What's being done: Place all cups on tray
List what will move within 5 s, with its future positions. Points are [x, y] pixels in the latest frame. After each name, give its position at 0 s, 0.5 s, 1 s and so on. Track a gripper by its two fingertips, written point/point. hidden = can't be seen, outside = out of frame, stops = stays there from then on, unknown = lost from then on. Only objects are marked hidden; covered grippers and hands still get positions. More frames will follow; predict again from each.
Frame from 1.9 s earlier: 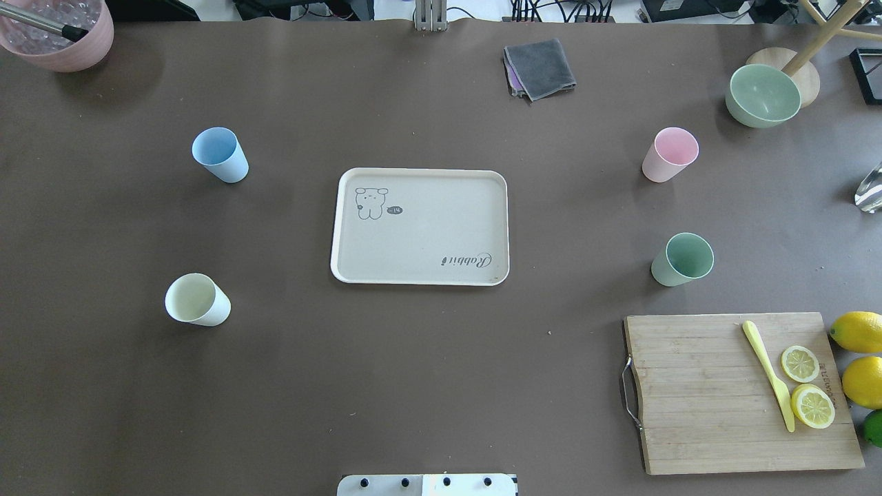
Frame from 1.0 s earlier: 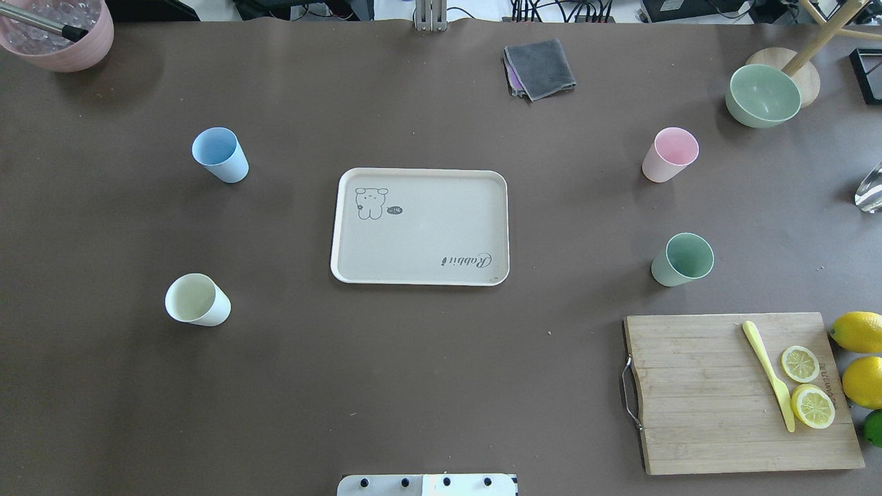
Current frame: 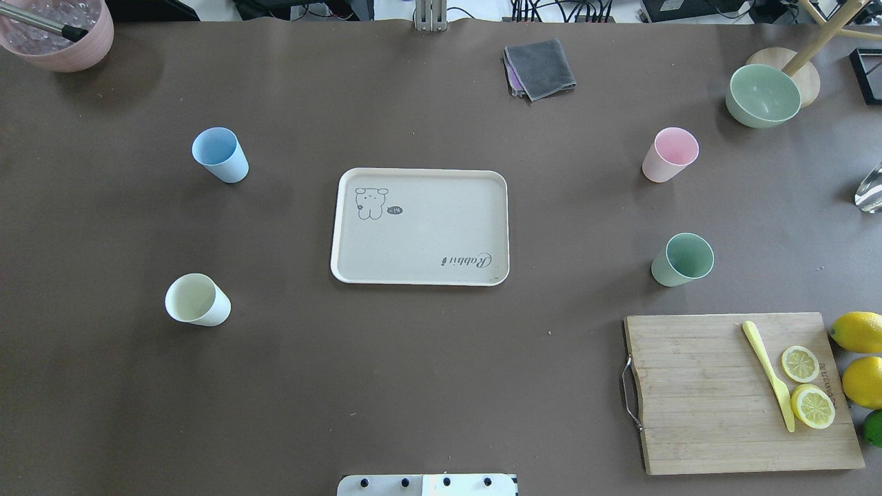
green cup: [682, 259] [682, 259] [682, 259] [682, 259] [682, 259] [682, 259] [679, 260] [630, 239] [583, 220] [546, 220] [519, 224]
cream cup: [197, 299] [197, 299] [197, 299] [197, 299] [197, 299] [197, 299] [197, 299] [197, 299] [197, 299] [197, 299] [224, 288]
robot's left gripper: outside outside outside outside outside outside outside/[30, 224] [111, 249]/[158, 243] [154, 281]/[199, 279] [153, 302]/[195, 301] [184, 301]/[196, 301]
robot's right gripper: outside outside [817, 230]/[864, 228] [711, 255]/[760, 255] [682, 259]/[726, 260] [687, 262]/[721, 263] [693, 260]/[695, 261] [630, 230]/[632, 230] [574, 223]/[576, 224] [555, 226]/[557, 227] [532, 227]/[534, 227]

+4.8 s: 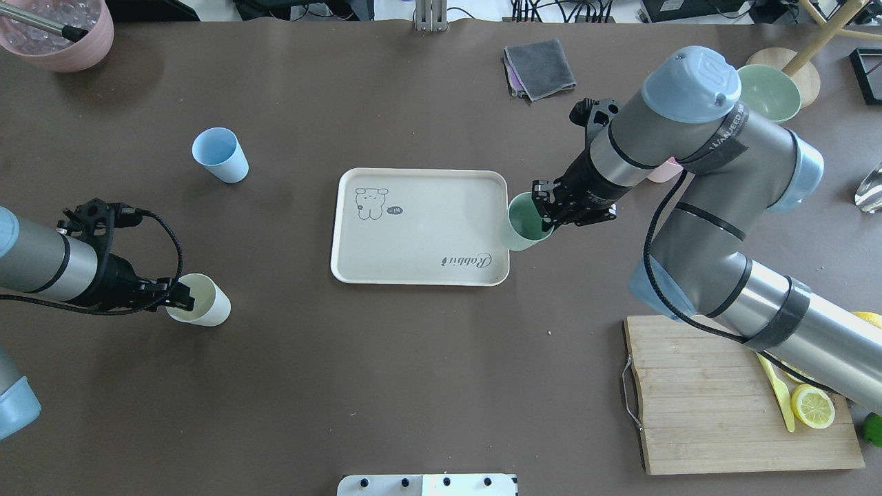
green cup: [526, 220] [512, 228] [497, 236] [482, 244] stops
cream cup: [197, 299] [254, 276] [310, 253] [367, 230] stops
pink cup: [670, 154] hidden hidden hidden [670, 154] [670, 154] [670, 154] [670, 154] [615, 149] [557, 142] [483, 164]
robot's left gripper: [159, 305]/[193, 305] [233, 279]/[235, 279] [321, 242]/[322, 241] [348, 234]/[349, 233] [314, 214]/[345, 209] [198, 159]/[251, 161] [133, 131]/[187, 139] [107, 124]/[160, 135] [123, 127]/[172, 134] [163, 142]/[204, 147] [202, 156]/[212, 157]
robot's right gripper: [541, 227]/[542, 227] [521, 227]/[523, 227] [503, 241]/[505, 241] [497, 224]/[523, 230] [573, 160]/[623, 173] [666, 135]/[715, 142] [679, 148]/[728, 153] [673, 162]/[706, 165] [640, 149]/[641, 149] [554, 145]/[555, 146] [499, 173]/[501, 174]

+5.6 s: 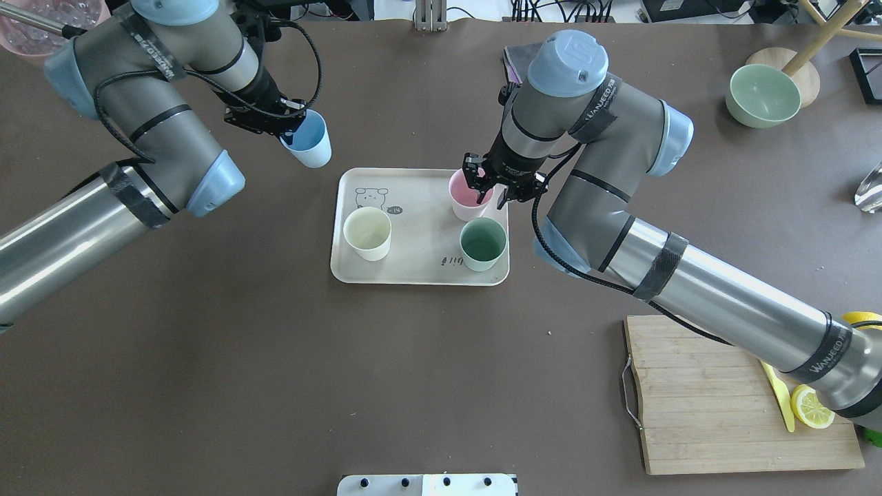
blue cup: [305, 138] [345, 166] [382, 192] stops
robot's left gripper: [285, 141]/[286, 141] [347, 175]/[349, 175] [355, 182]/[370, 182] [242, 140]/[290, 139] [56, 118]/[105, 131] outside outside outside outside stops
robot's right gripper: [483, 200]/[496, 203] [484, 168]/[532, 183] [510, 154]/[559, 170] [550, 135]/[599, 152] [664, 125]/[712, 133] [794, 148]/[840, 146] [863, 174]/outside [878, 182]/outside outside stops

